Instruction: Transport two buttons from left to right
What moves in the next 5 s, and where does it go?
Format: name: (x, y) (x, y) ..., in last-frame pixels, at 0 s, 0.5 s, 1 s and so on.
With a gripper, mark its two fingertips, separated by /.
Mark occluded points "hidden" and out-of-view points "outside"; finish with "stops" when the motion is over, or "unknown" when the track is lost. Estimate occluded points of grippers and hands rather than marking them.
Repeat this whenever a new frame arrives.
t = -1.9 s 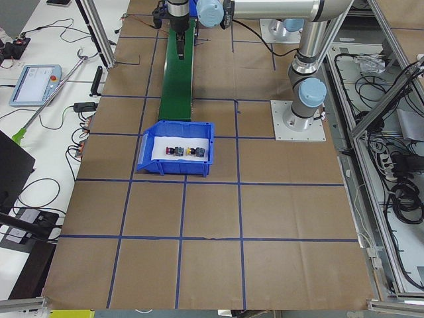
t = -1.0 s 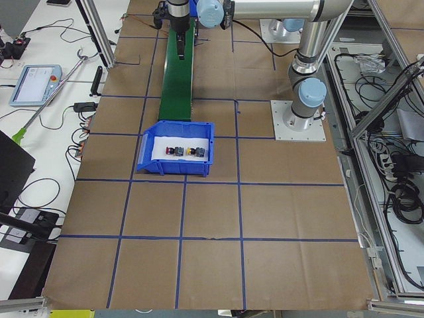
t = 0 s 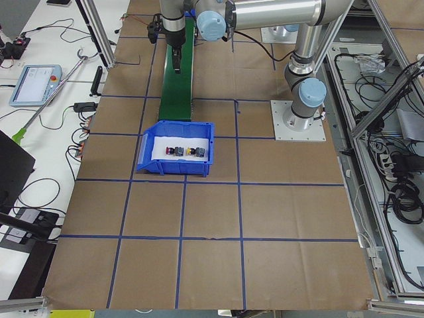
yellow push button: (195, 152) (195, 152) (195, 152) (195, 152) (195, 152) (195, 152) (195, 152) (195, 150) (194, 142) (192, 133) (189, 120)
robot's left gripper: (177, 80)/(178, 65) (183, 117)/(185, 99) (191, 138)/(193, 119) (194, 148)/(196, 131) (194, 153)/(196, 137) (193, 158)/(195, 141) (192, 158)/(194, 144) (193, 155)/(193, 148) (190, 152)/(191, 145) (190, 140)/(190, 133) (187, 130)/(187, 122)

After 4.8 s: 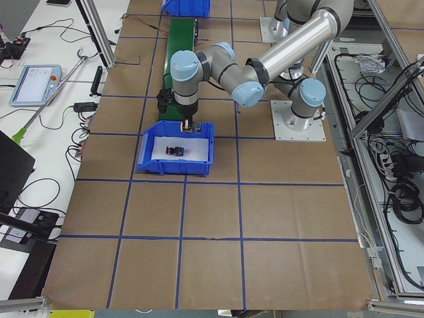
yellow push button: (191, 127) (186, 106) (181, 85) (180, 84) (179, 91) (179, 92) (179, 91) (179, 89) (179, 87) hidden hidden
robot's left gripper: (189, 133)/(189, 125) (180, 114)/(181, 107) (178, 84)/(178, 78) (179, 84)/(180, 78) (177, 95)/(178, 89) (175, 97)/(176, 89) (171, 82)/(173, 68) (177, 72)/(179, 58) (175, 96)/(177, 80) (179, 126)/(181, 108) (171, 142)/(174, 124)

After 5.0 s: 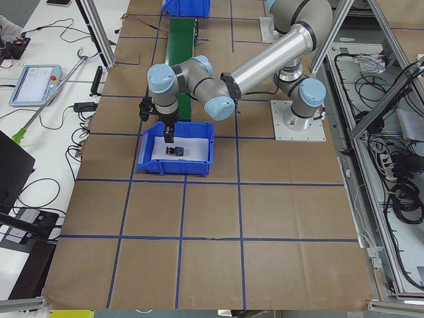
yellow push button: hidden hidden (180, 76) (180, 73) (180, 70) (180, 67) (180, 64) (181, 62) (181, 59) (181, 57) hidden
red push button: (175, 151) (175, 151) (175, 151) (175, 150) (172, 145) (170, 140) (170, 120) (171, 98) (172, 77) (178, 76) (178, 86)
robot's left gripper: (171, 142)/(174, 123) (171, 153)/(173, 136) (173, 158)/(176, 141) (175, 157)/(176, 144) (172, 155)/(173, 147) (170, 145)/(171, 137) (172, 123)/(173, 114) (170, 91)/(170, 84) (172, 82)/(172, 75) (179, 79)/(178, 73) (178, 89)/(178, 83)

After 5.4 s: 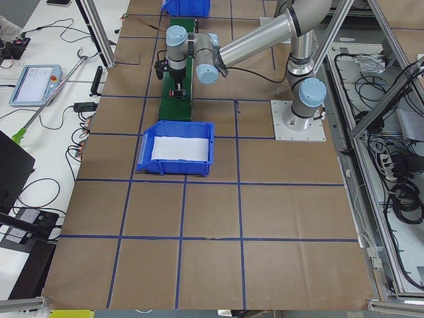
yellow push button: hidden hidden hidden hidden hidden (182, 39) (183, 36) (183, 34) (183, 32) (183, 29) hidden
red push button: (178, 94) (178, 95) (179, 95) (179, 96) (180, 93) (180, 90) (180, 87) (180, 84) (181, 81) (181, 77) (181, 75)
robot's left gripper: (179, 97)/(178, 92) (180, 102)/(180, 96) (180, 102)/(179, 96) (174, 101)/(172, 87) (169, 78)/(169, 64) (174, 55)/(176, 42) (184, 54)/(187, 41) (188, 59)/(190, 45) stops
robot's right gripper: outside outside outside outside (190, 3)/outside (183, 11)/(185, 2) (184, 17)/(186, 9) (187, 24)/(189, 15) (188, 28)/(190, 19) (187, 30)/(188, 23) (183, 21)/(184, 17)

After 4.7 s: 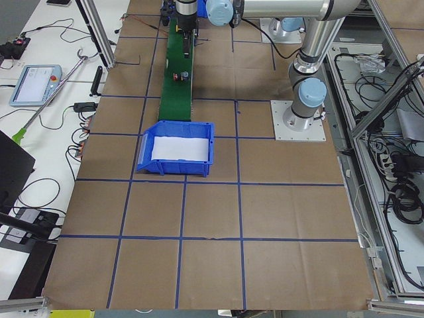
red push button: (181, 76) (181, 74) (182, 71) (182, 68) (182, 65) (182, 62) (182, 60) (183, 57) (183, 55) (183, 52) (183, 50)
robot's right gripper: (186, 28)/(187, 24) (181, 11)/(182, 7) outside outside outside outside outside outside outside outside outside

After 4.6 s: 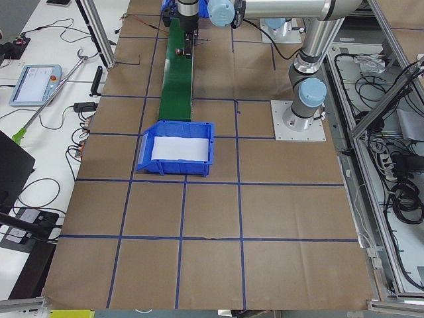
red push button: (183, 52) (183, 49) (183, 47) (184, 45) (184, 42) (184, 40) (184, 37) (184, 35) (184, 33) stops
robot's right gripper: outside outside outside outside outside (185, 3)/outside (187, 11)/(189, 1) (190, 20)/(191, 11) (189, 29)/(190, 20) (190, 33)/(191, 25) (190, 29)/(191, 26)

